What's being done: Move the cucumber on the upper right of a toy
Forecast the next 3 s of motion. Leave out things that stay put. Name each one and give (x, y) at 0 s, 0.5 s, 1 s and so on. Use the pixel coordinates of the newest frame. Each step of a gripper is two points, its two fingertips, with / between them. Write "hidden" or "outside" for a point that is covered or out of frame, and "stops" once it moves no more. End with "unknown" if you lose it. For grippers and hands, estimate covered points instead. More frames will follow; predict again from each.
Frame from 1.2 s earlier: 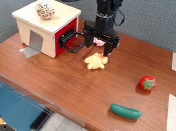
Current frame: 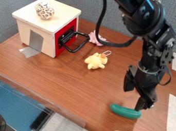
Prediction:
green toy cucumber: (126, 112) (125, 110) (125, 109) (138, 89) (143, 64) (137, 55) (133, 55)
black robot gripper: (126, 91)/(137, 110) (119, 98)/(127, 115) (116, 104)/(122, 118) (130, 85)/(138, 97) (135, 63)/(144, 71) (130, 56)/(138, 62) (122, 57)/(135, 63)

